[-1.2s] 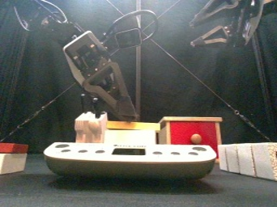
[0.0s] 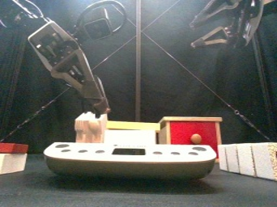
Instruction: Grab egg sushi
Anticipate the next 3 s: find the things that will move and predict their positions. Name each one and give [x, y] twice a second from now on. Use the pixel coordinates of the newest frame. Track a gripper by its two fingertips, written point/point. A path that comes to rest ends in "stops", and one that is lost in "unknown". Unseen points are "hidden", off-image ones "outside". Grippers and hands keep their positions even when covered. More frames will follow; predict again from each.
left gripper: [101, 114]/[109, 111] [75, 119]/[87, 120] [62, 119]/[76, 121] [100, 107]/[105, 104] [126, 118]/[132, 114] [129, 128]/[136, 124] [130, 133]/[137, 127]

